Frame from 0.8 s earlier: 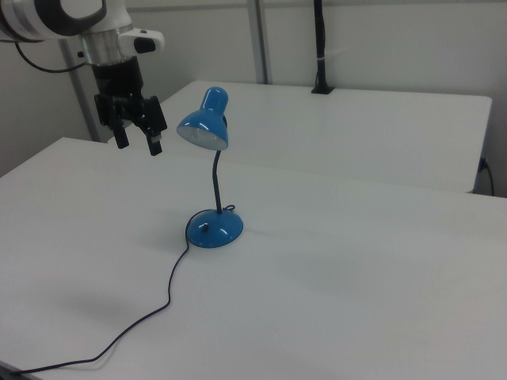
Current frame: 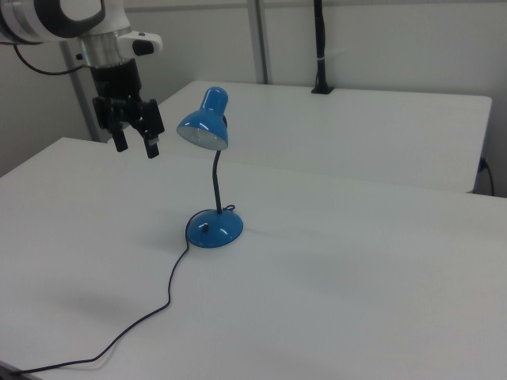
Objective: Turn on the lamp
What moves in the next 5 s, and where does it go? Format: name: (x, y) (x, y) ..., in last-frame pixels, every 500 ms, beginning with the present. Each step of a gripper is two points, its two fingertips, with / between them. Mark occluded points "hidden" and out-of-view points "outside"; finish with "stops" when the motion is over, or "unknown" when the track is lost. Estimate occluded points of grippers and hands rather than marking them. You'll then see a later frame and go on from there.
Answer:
gripper: (154, 156)/(125, 150) (141, 159)/(140, 159) (151, 186)/(151, 186) (164, 220)/(164, 220) (185, 228)/(185, 227) (200, 221)/(200, 221) (206, 223)/(206, 223) (208, 225)/(207, 225) (209, 224)/(208, 224) (201, 238)/(200, 238) (172, 219)/(167, 219)

